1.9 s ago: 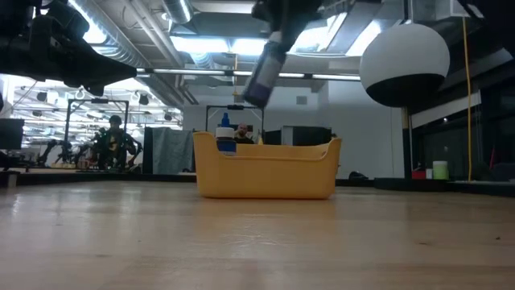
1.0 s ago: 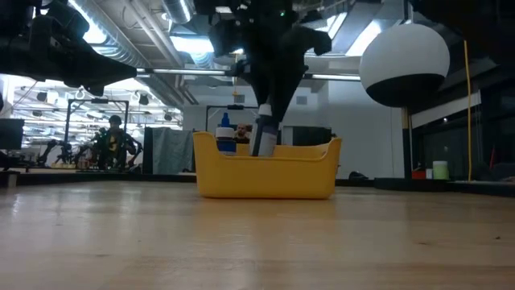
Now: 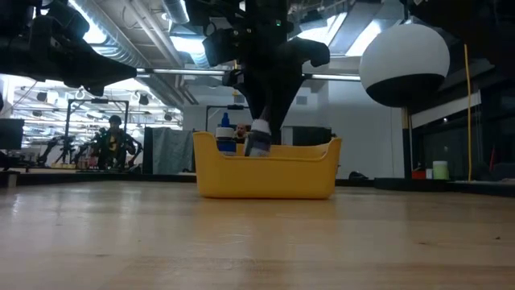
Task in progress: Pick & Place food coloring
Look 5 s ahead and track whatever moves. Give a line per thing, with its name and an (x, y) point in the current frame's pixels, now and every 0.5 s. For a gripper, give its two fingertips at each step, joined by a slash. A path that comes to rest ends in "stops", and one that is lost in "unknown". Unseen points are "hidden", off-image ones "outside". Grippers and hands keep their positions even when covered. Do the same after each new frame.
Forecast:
purple food coloring bottle: (255, 155) (235, 153) stops
robot's right gripper: (276, 132)/(264, 133) (276, 133)/(263, 133) (272, 104)/(264, 105) outside outside outside outside outside outside outside outside

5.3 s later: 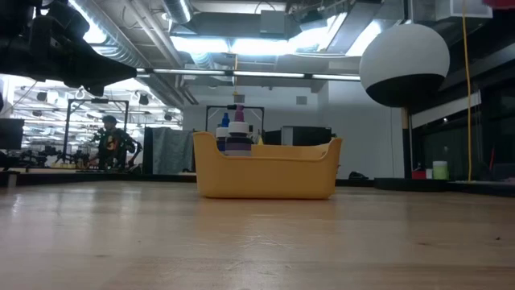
red food coloring bottle: (501, 1) (365, 32) (279, 74) (268, 122) (261, 121) (257, 120) (259, 148) (260, 154) stops
robot's left gripper: (137, 73)/(137, 73) (137, 73)/(137, 73) (137, 73)/(137, 73) (137, 73)/(137, 73) (137, 73)/(137, 73) (137, 73)/(137, 73) (137, 73)/(137, 73) (137, 73)/(137, 73) (137, 73)/(137, 73) (137, 73)/(137, 73) (139, 54)/(139, 54)
robot's right gripper: outside (357, 9)/(357, 24) (286, 54)/(285, 62) (278, 105)/(275, 107) (275, 102)/(270, 103) (271, 102)/(265, 105) (269, 127)/(263, 129) (269, 128)/(262, 132) (265, 124)/(258, 128) (262, 79)/(259, 85) (236, 19)/(239, 28)

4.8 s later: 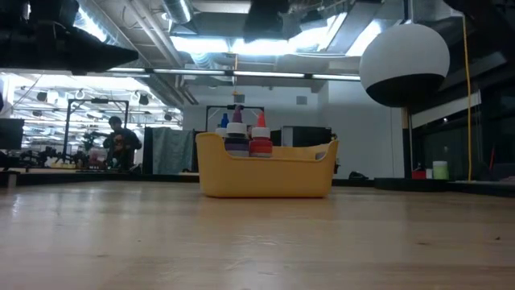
yellow food coloring bottle: hidden hidden hidden hidden hidden hidden hidden hidden hidden (272, 64) (263, 53)
robot's left gripper: (139, 56)/(139, 56) (139, 49)/(139, 49) (147, 50)/(147, 49) (180, 51)/(180, 51) (229, 79)/(230, 79) (242, 129)/(246, 129) (257, 143)/(265, 142) (259, 155)/(267, 154) (261, 155)/(265, 155) (276, 85)/(279, 81) (267, 31)/(265, 21)
robot's right gripper: (245, 37)/(246, 45) (236, 16)/(239, 25) (254, 38)/(253, 45) (302, 2)/(301, 7) (345, 13)/(344, 19) (355, 31)/(354, 34) (362, 40)/(361, 42) (365, 42)/(363, 45) (365, 42)/(363, 45) (363, 39)/(362, 42) (374, 42)/(371, 46)

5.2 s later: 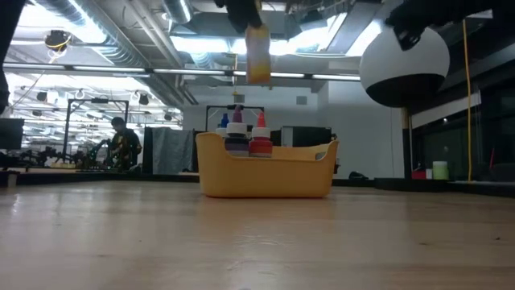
red food coloring bottle: (261, 157) (261, 157) (261, 157) (261, 157) (258, 157) (254, 157) stops
yellow food coloring bottle: (257, 47) (280, 60) (282, 77) (287, 102) (286, 121) (279, 134) (272, 147) (268, 152) (266, 150) (265, 152) (263, 156)
robot's left gripper: (263, 35)/(260, 25) (280, 50)/(279, 43) (287, 61)/(287, 53) (290, 87)/(289, 80) (291, 108)/(290, 104) (282, 124)/(281, 120) (283, 127)/(282, 124) (278, 144)/(277, 142) (272, 145)/(272, 143) (270, 127)/(270, 124) (274, 126)/(274, 123)
robot's right gripper: (389, 16)/(383, 23) outside (427, 12)/(426, 13) (437, 20)/(437, 20) (441, 15)/(440, 16) (442, 16)/(441, 17) (442, 16)/(441, 17) (442, 16)/(442, 17) (442, 21)/(441, 21) (442, 25)/(441, 25) (443, 25)/(442, 26)

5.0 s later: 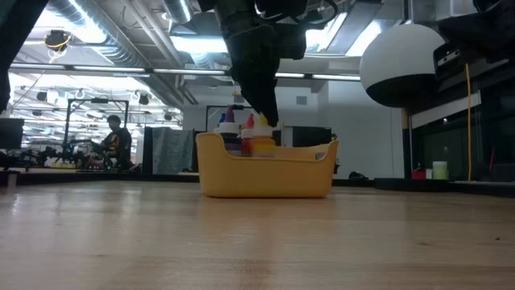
robot's left gripper: (274, 126)/(274, 123) (272, 82)/(273, 75) outside outside outside outside outside outside outside outside (185, 54)/(184, 41)
robot's right gripper: (443, 25)/(442, 26) (443, 25)/(442, 27) (434, 34)/(430, 36) (414, 52)/(414, 52) (412, 66)/(411, 67) (413, 69)/(412, 69) (412, 71)/(409, 72) stops

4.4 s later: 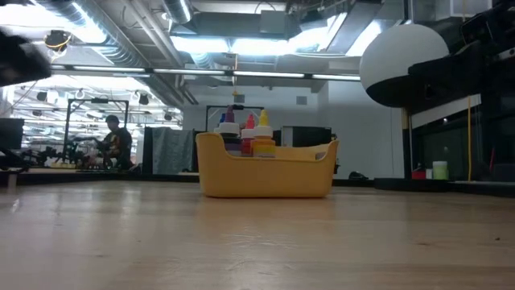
pink food coloring bottle: hidden hidden (224, 51) (246, 78) (249, 105) (249, 116) (247, 116) (245, 113) (244, 115) (244, 118) (244, 133)
robot's left gripper: outside (160, 62)/(158, 49) (232, 53)/(234, 41) (263, 75)/(265, 66) (263, 101)/(263, 96) (261, 118)/(260, 114) (260, 118)/(260, 114) (255, 115)/(254, 112) (256, 117)/(255, 114) (257, 117)/(256, 114) (259, 134)/(258, 133)

